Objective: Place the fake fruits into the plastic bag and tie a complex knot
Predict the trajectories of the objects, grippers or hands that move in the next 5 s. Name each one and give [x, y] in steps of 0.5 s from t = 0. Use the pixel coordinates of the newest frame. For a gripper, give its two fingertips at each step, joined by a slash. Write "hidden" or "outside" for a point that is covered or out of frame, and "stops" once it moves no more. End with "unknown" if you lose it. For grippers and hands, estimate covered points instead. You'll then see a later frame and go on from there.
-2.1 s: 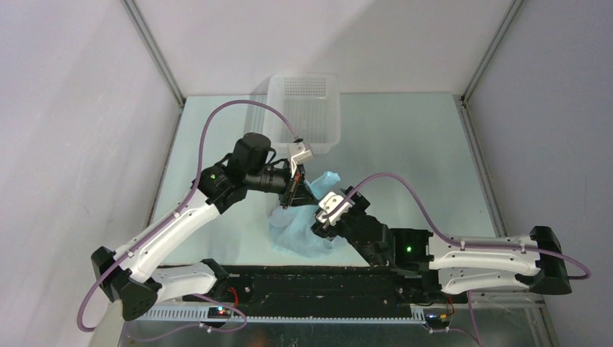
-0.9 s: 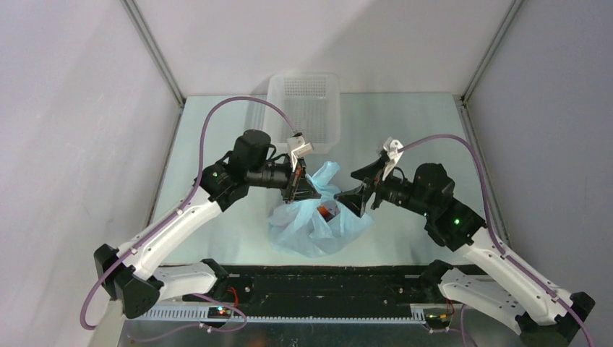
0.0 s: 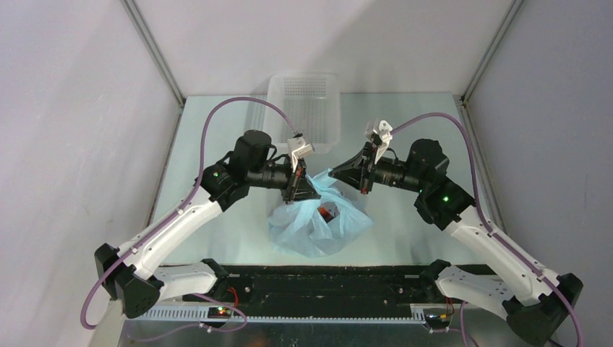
light blue plastic bag: [318, 219] [314, 225] stops
robot's left gripper: [320, 195]/[320, 195] [320, 199]/[320, 199] [317, 204]/[317, 204] [314, 201]/[319, 208] [315, 202]/[320, 210] [320, 205]/[320, 205] [318, 201]/[318, 201] [315, 200]/[315, 200] [313, 203]/[313, 203] stops
robot's right gripper: [329, 172]/[329, 172] [318, 211]/[318, 211] [320, 216]/[320, 216] [321, 219]/[321, 219] [321, 219]/[321, 219] [321, 221]/[321, 221] [327, 234]/[340, 206] [333, 193]/[349, 189] [306, 209]/[318, 218] [306, 203]/[317, 216] [310, 196]/[317, 204]

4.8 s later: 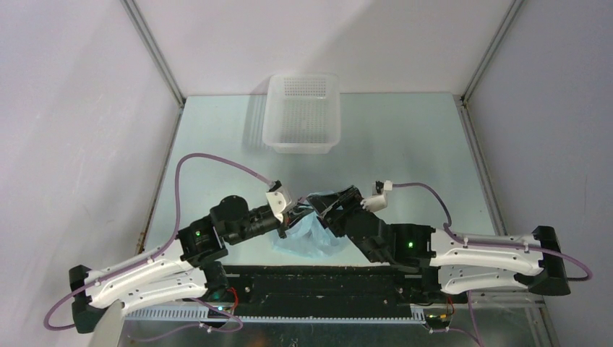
light blue plastic bag: [310, 228] [311, 229] [312, 225] [317, 211] [316, 192] [313, 207] stops
robot's left gripper: [314, 208]/[314, 208] [314, 210]/[314, 210] [314, 211]/[316, 217] [290, 171]/[308, 197] [295, 160]/[308, 172] [300, 174]/[309, 177] [309, 180]/[313, 181] [313, 179]/[313, 179] [309, 186]/[309, 186] stops
robot's right gripper: [310, 197]/[318, 208] [309, 194]/[316, 203] [311, 199]/[311, 199] [318, 172]/[318, 172] [315, 156]/[315, 156] [310, 176]/[310, 176] [308, 182]/[308, 182] stops

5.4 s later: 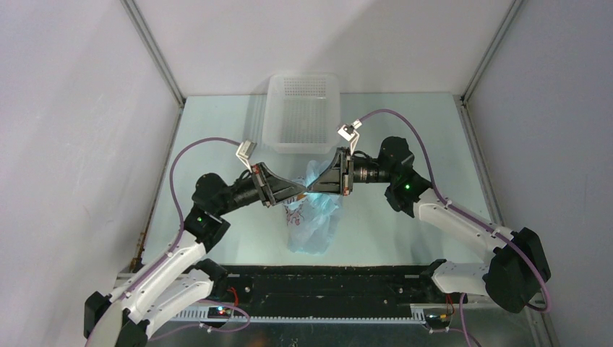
robot's left gripper: [306, 187]/[306, 187] [305, 189]/[305, 189] [305, 191]/[305, 191] [304, 191]/[304, 191] [302, 190]/[302, 190] [281, 172]/[281, 172] [281, 172]/[281, 172] [279, 172]/[283, 173] [279, 174]/[284, 176] [279, 175]/[285, 177] [288, 178]/[294, 182]
robot's right gripper: [308, 187]/[308, 187] [308, 188]/[308, 188] [318, 196]/[322, 187] [328, 212]/[335, 204] [328, 204]/[328, 204] [339, 202]/[339, 202] [341, 209]/[343, 208] [350, 213]/[366, 208] [350, 196]/[368, 189] [326, 191]/[345, 183] [320, 187]/[320, 187]

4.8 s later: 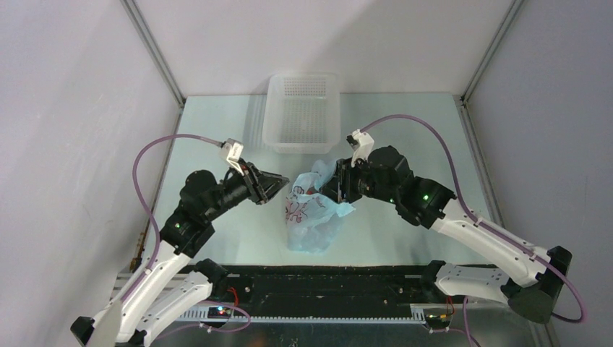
robot's left gripper: [282, 176]/[288, 178] [296, 182]/[302, 188] [303, 186]/[308, 193] [307, 189]/[308, 193] [308, 193]/[308, 193] [307, 193]/[307, 193] [304, 193]/[304, 193] [303, 192]/[303, 192] [303, 192]/[303, 192] [283, 172]/[283, 172] [257, 178]/[257, 178]
robot's right gripper: [321, 189]/[328, 186] [313, 190]/[313, 190] [311, 191]/[311, 191] [311, 194]/[311, 194] [311, 196]/[311, 196] [327, 196]/[336, 186] [341, 218]/[350, 207] [331, 214]/[341, 206] [329, 208]/[332, 205] [339, 197]/[339, 197] [346, 205]/[346, 205]

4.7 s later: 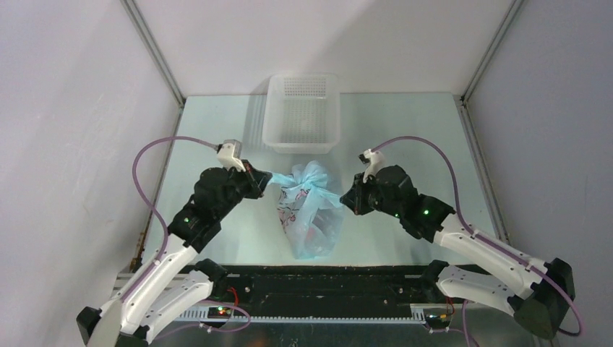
light blue plastic bag: [309, 210] [308, 210] [307, 211] [307, 211] [307, 210] [307, 208] [301, 209] [293, 216] [299, 211] [305, 214] [306, 215]
robot's left gripper: [269, 173]/[269, 173] [251, 179]/[262, 178] [265, 191]/[280, 182] [274, 182]/[275, 180] [275, 177]/[275, 177] [277, 174]/[277, 174] [253, 151]/[253, 151] [253, 185]/[253, 185] [251, 177]/[251, 177] [230, 186]/[230, 186] [217, 182]/[234, 167]
robot's right gripper: [343, 199]/[343, 199] [347, 209]/[347, 209] [343, 212]/[343, 212] [335, 218]/[344, 215] [324, 202]/[338, 189] [323, 210]/[329, 201] [337, 179]/[337, 179] [351, 211]/[351, 211] [356, 198]/[356, 198] [369, 212]/[369, 212] [350, 214]/[372, 206]

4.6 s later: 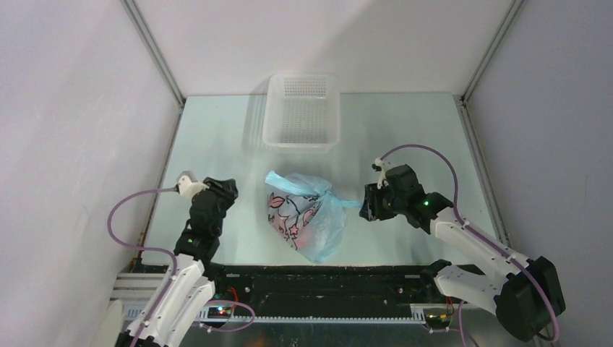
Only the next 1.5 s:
robot's left gripper: [225, 186]/[232, 179] [216, 185]/[235, 169] [203, 182]/[224, 167] [175, 166]/[205, 155]
robot's right gripper: [361, 213]/[371, 211] [352, 210]/[374, 203] [380, 185]/[404, 189] [414, 159]/[442, 163]

